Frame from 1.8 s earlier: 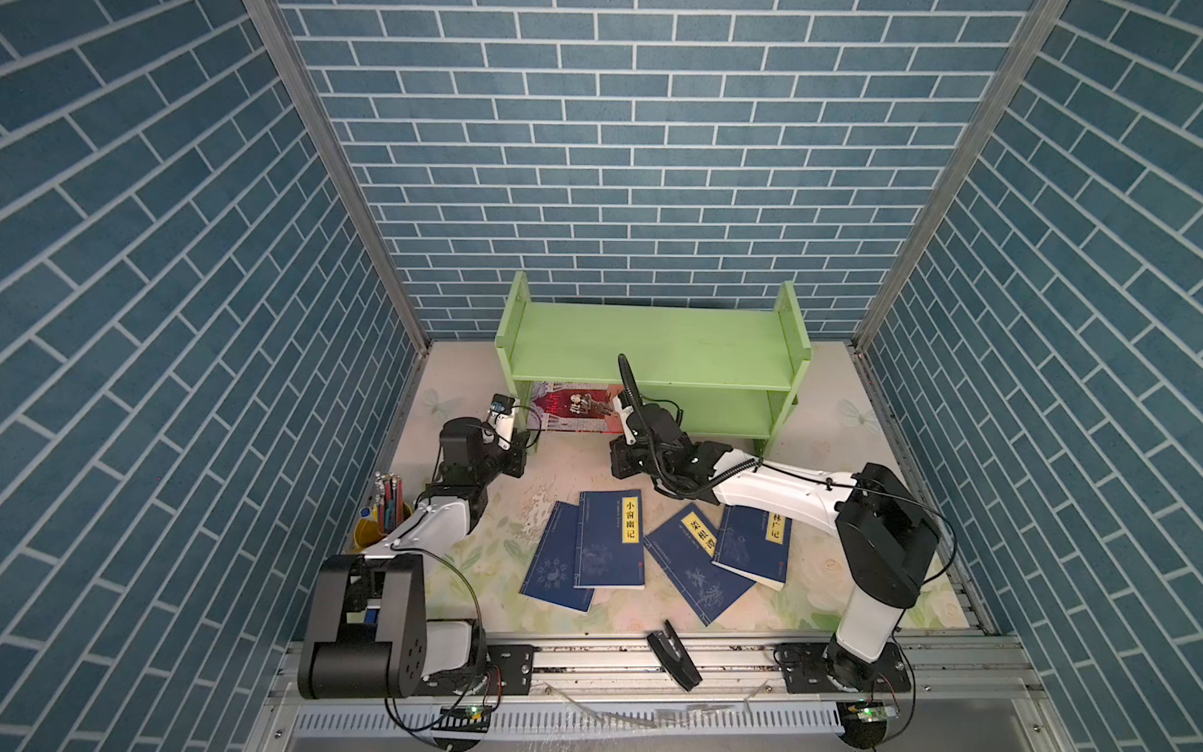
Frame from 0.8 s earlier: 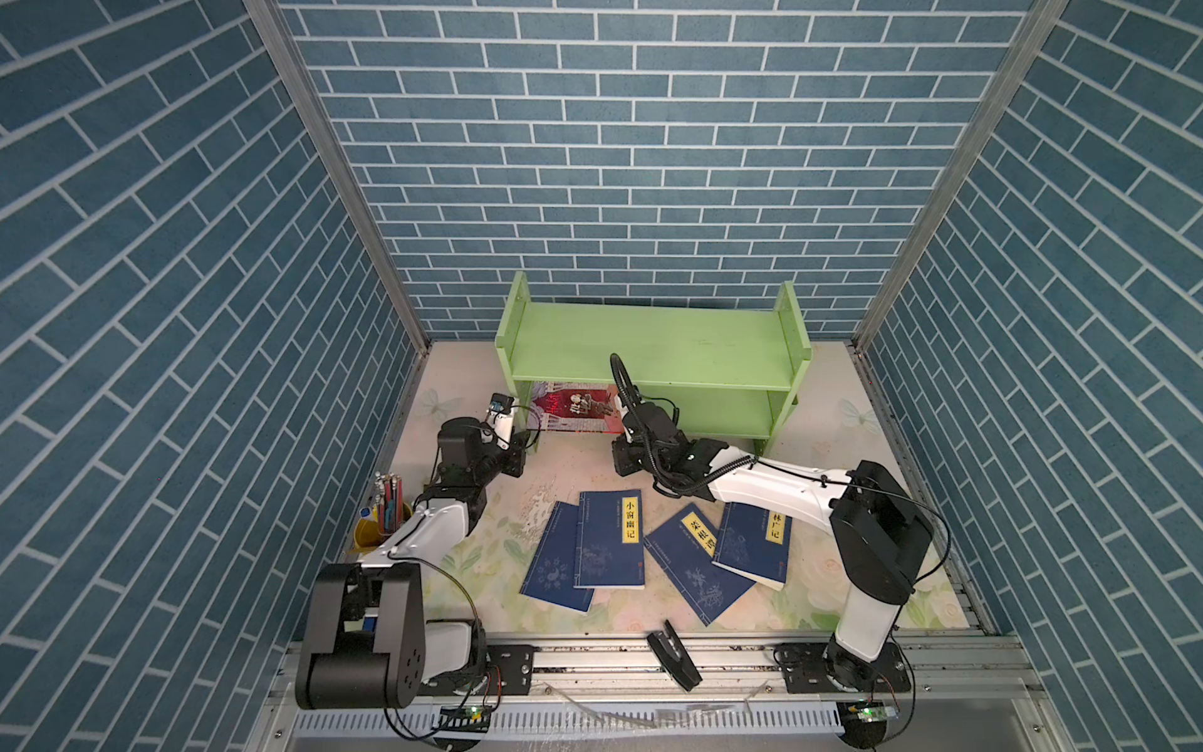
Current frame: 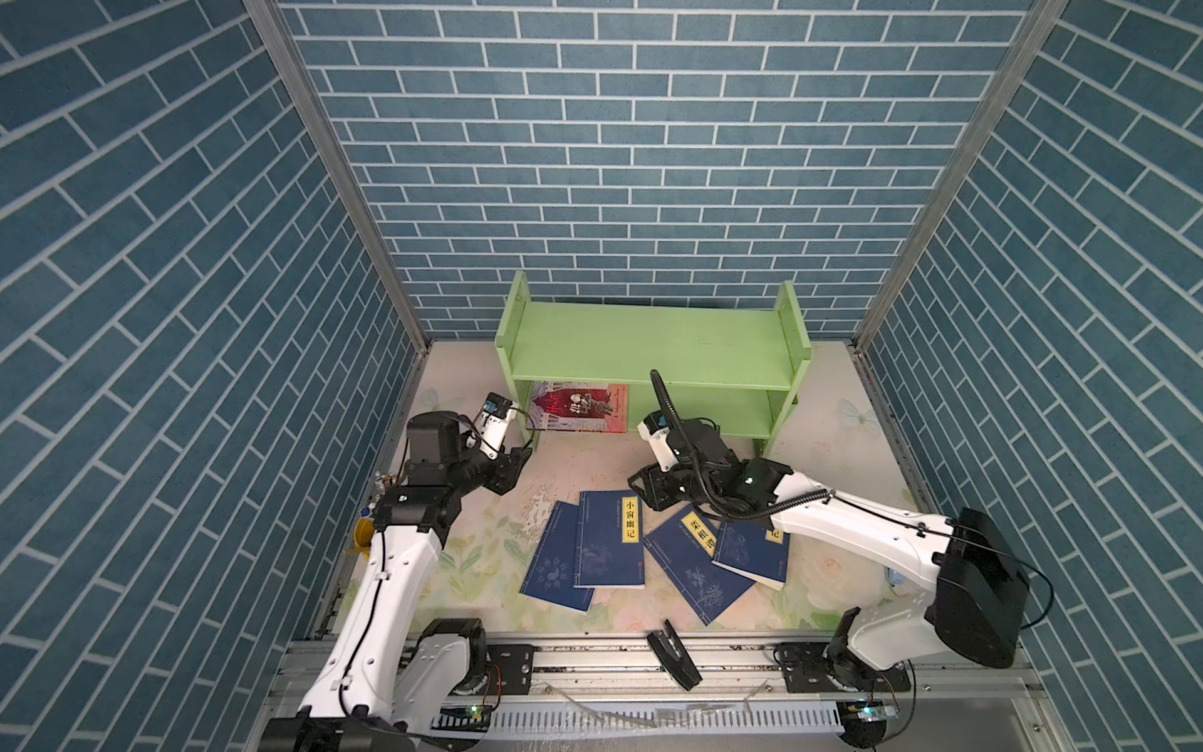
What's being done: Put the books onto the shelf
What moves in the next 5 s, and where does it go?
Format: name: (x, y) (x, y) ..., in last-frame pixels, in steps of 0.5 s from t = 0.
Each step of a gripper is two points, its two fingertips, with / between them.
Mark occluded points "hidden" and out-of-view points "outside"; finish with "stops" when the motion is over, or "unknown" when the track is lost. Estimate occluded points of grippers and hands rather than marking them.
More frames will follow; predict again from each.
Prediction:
blue book with four-character label: (609, 538) (609, 538) (609, 538) (609, 538) (610, 538) (612, 534) (614, 529) (620, 516) (630, 463) (623, 372) (616, 331)
robot's left gripper: (506, 440)/(531, 452) (543, 465)/(563, 468) (573, 526)/(592, 523) (577, 540)/(597, 537) (579, 544)/(602, 541) (591, 536)/(604, 533) (598, 534)/(600, 533) (603, 522)/(605, 522) (610, 467)/(612, 468) (606, 377)/(609, 377) (595, 345)/(596, 343)
robot's right gripper: (629, 484)/(644, 477) (661, 552)/(681, 548) (651, 548)/(668, 549) (641, 546)/(656, 547) (630, 539)/(644, 541) (627, 535)/(639, 537) (627, 533)/(642, 536) (668, 511)/(686, 512) (703, 494)/(717, 490) (672, 456)/(684, 450) (632, 432)/(642, 426)

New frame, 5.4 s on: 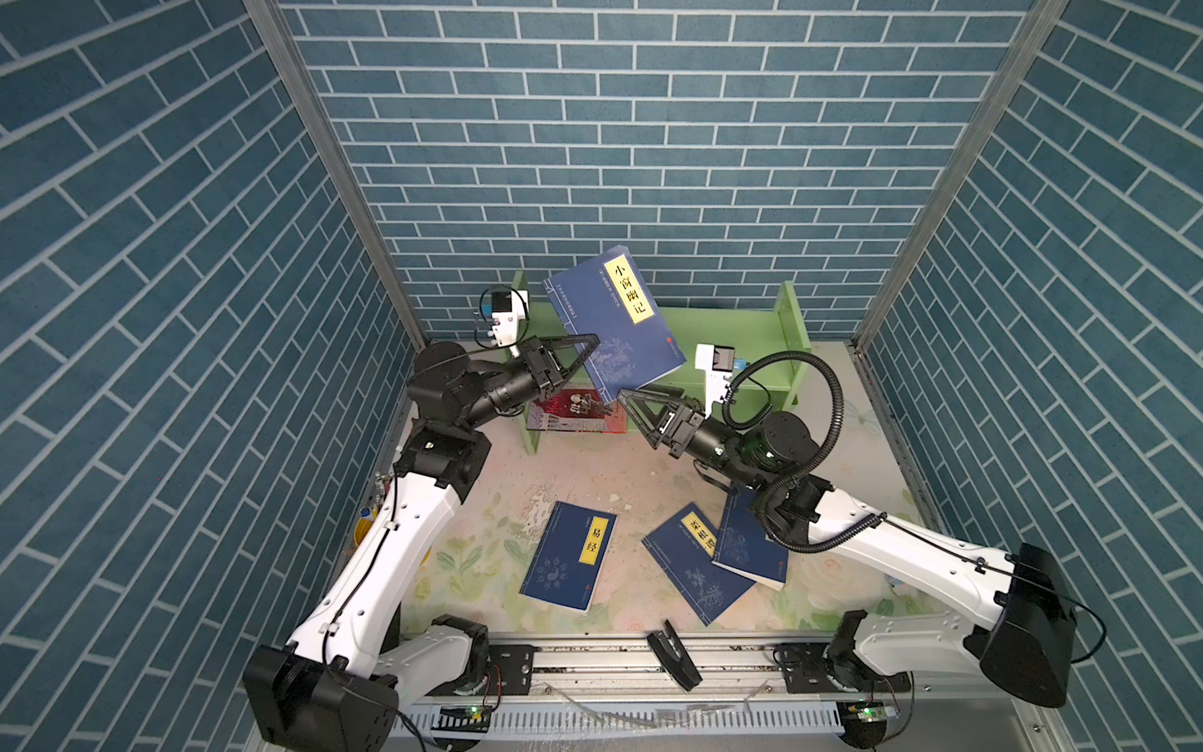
blue book with four-character label: (615, 325) (609, 329) (649, 326) (655, 356) (642, 381) (630, 378) (617, 365) (603, 353) (599, 337) (594, 320) (593, 339)
robot's left gripper: (595, 340)/(595, 338) (591, 349)/(591, 347) (564, 359)/(572, 355) (564, 378)/(569, 376) (589, 394)/(590, 393) (591, 389)/(591, 389) (585, 377)/(586, 377) (570, 371)/(571, 369) (559, 378)/(565, 369) (521, 352)/(543, 355) (509, 355)/(532, 352)
robot's right gripper: (621, 391)/(628, 384) (620, 366)/(620, 366) (662, 347)/(663, 348) (682, 397)/(682, 397) (673, 408)/(673, 408) (666, 403)/(666, 404) (663, 387)/(661, 390) (649, 367)/(649, 372) (632, 361)/(632, 362) (630, 332)/(631, 333) (623, 343)/(625, 344)

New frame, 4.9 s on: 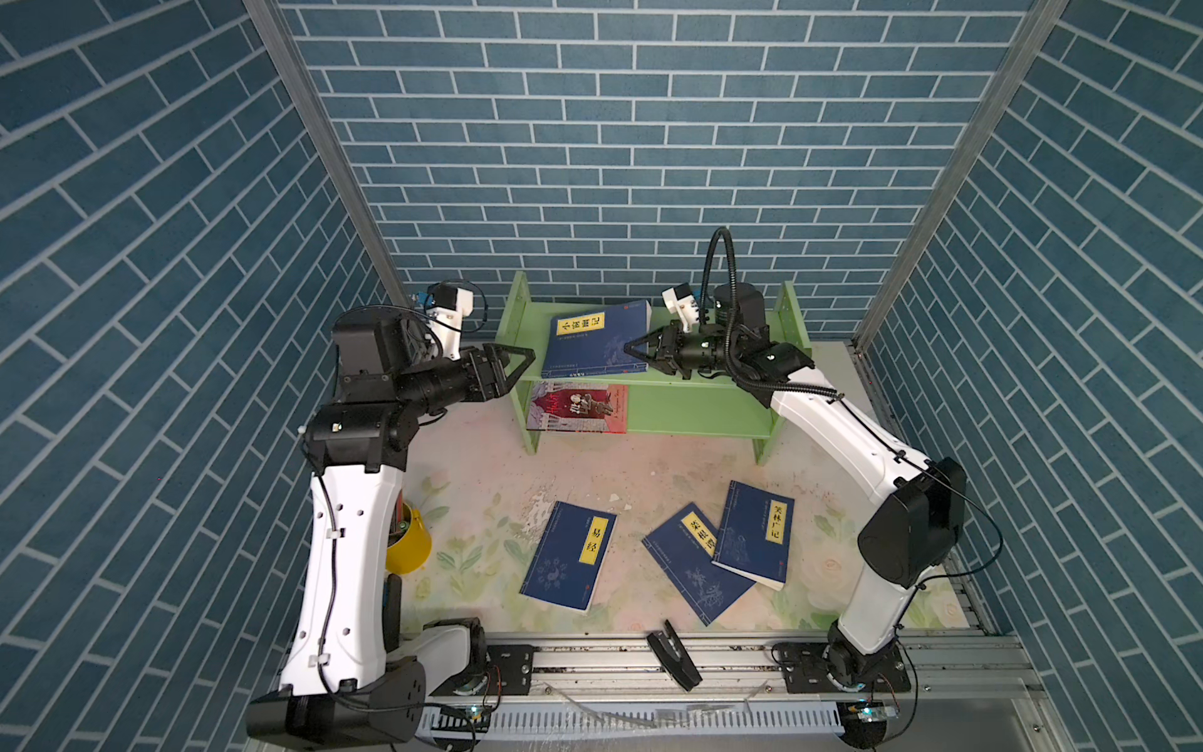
blue book with four-character label: (596, 340) (583, 335) (581, 337) (583, 346) (583, 348) (583, 348) (578, 349) (571, 350) stops
robot's right gripper: (625, 349)/(626, 351) (611, 342)/(613, 344) (609, 346)/(611, 348) (609, 351)/(618, 360) (628, 345)/(649, 354) (621, 336)/(641, 343) (616, 337)/(635, 344) (605, 335)/(623, 342) (609, 343)/(628, 350) (605, 349)/(623, 356) (598, 350)/(617, 357)

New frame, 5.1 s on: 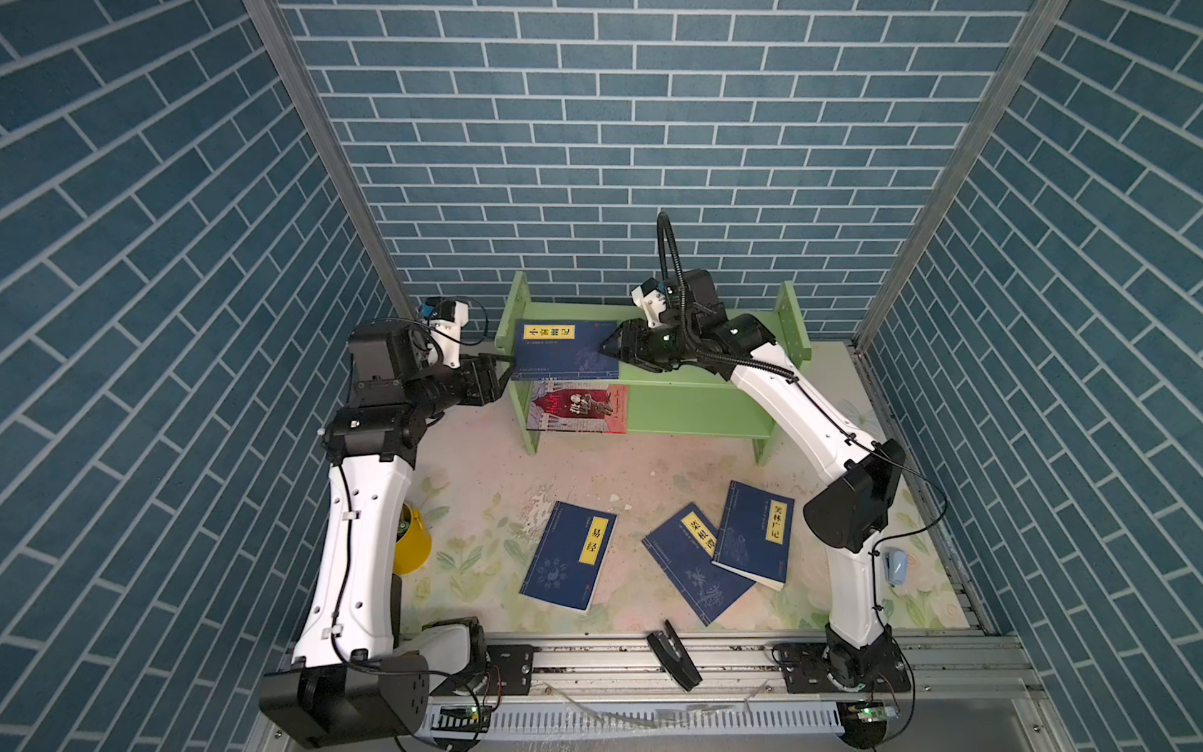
robot's left gripper: (488, 361)/(515, 361) (482, 383)/(509, 387) (519, 423)/(539, 431) (543, 479)/(562, 476) (521, 527)/(544, 516) (527, 540)/(550, 530) (549, 545)/(572, 538) (550, 548)/(573, 540) (548, 549)/(570, 542) (554, 548)/(572, 541) (550, 515)/(573, 511)
robot's right gripper: (598, 350)/(616, 357) (599, 353)/(618, 360) (655, 391)/(676, 390) (667, 527)/(688, 524) (639, 548)/(660, 551) (625, 551)/(647, 557) (606, 553)/(627, 561) (602, 546)/(614, 551) (605, 542)/(607, 543) stops

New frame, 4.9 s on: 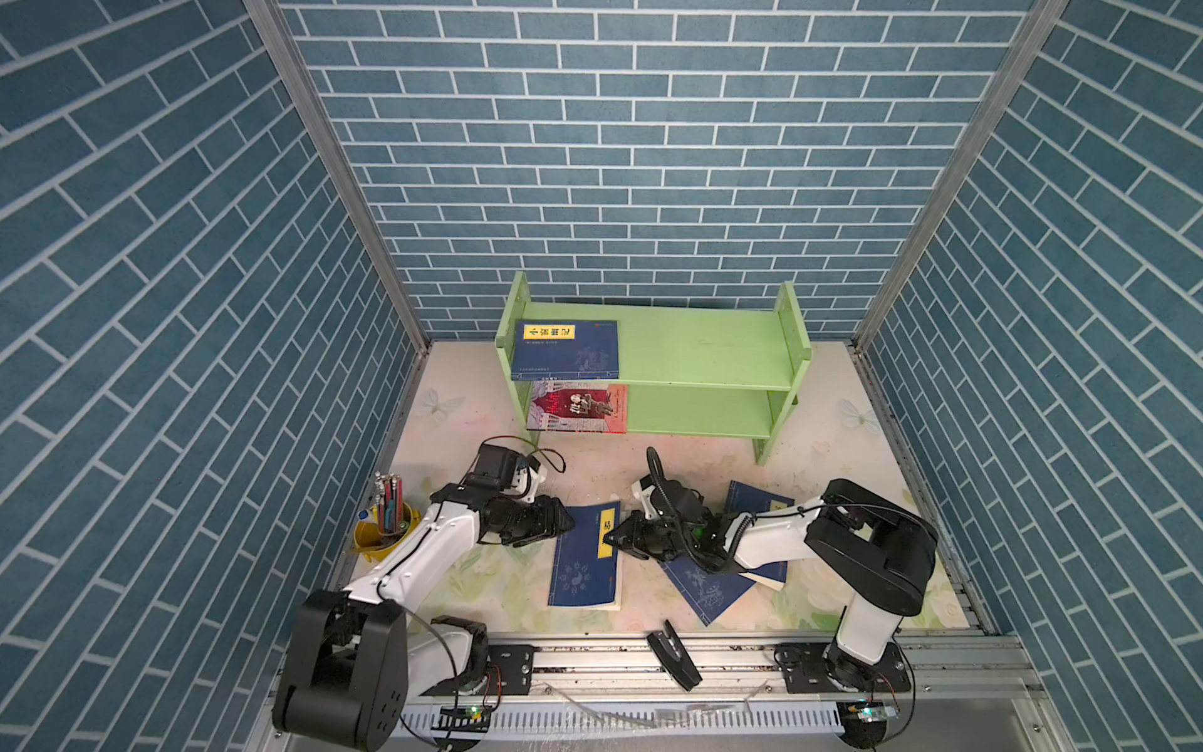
blue book with two-character label: (585, 555) (592, 551) (613, 497) (624, 460) (620, 448) (613, 420) (570, 327) (559, 311) (562, 316) (571, 324) (595, 344)
robot's left gripper: (551, 532)/(575, 525) (545, 462)/(565, 465) (539, 416)/(550, 418) (554, 431)/(560, 434) (585, 432)/(587, 432) (588, 402)/(589, 402) (530, 308)/(531, 306) (526, 312)/(527, 309) (534, 317)/(534, 315) (536, 327)/(536, 322) (541, 361)/(545, 350)
robot's right gripper: (605, 540)/(607, 541) (609, 529)/(611, 529) (634, 480)/(636, 480) (649, 433)/(649, 433) (638, 430)/(638, 431) (656, 396)/(667, 401) (694, 369)/(702, 375) (637, 356)/(641, 367) (608, 337)/(608, 347) (595, 336)/(594, 337) (652, 338)/(652, 340)

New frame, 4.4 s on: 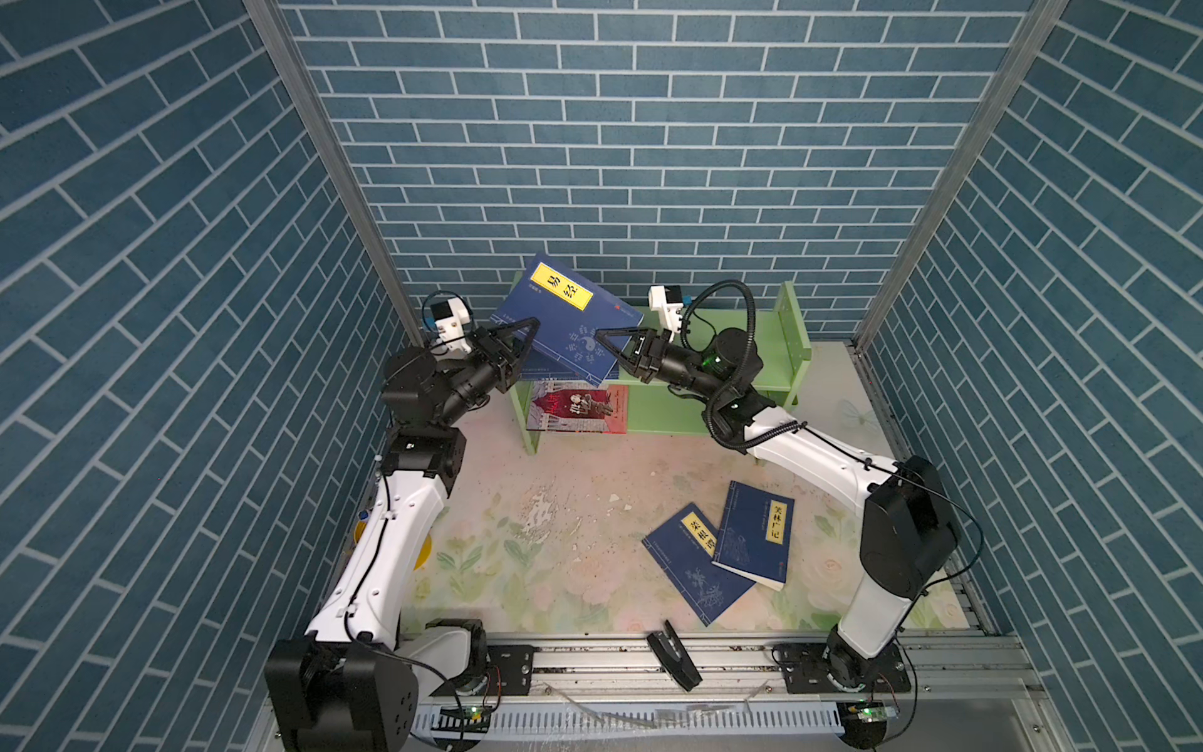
blue book with two-character label: (566, 320) (590, 340) (614, 360) (624, 359) (624, 344) (624, 329) (608, 338) (592, 349) (584, 343) (581, 333) (579, 334)
robot's left gripper: (537, 324)/(537, 322) (536, 357)/(541, 346) (555, 369)/(557, 357) (564, 379)/(569, 369) (547, 371)/(551, 357) (532, 368)/(537, 356) (533, 374)/(542, 362) (545, 363)/(547, 356) (544, 340)/(544, 339) (532, 348)/(535, 335) (492, 341)/(499, 328)
robot's right gripper: (595, 335)/(595, 336) (637, 339)/(636, 341) (660, 369)/(660, 369) (667, 374)/(667, 374) (680, 358)/(680, 359) (654, 332)/(654, 333) (632, 343)/(632, 344) (622, 354)/(622, 355) (620, 352)/(620, 359) (619, 349)/(619, 351) (614, 343)/(615, 345)

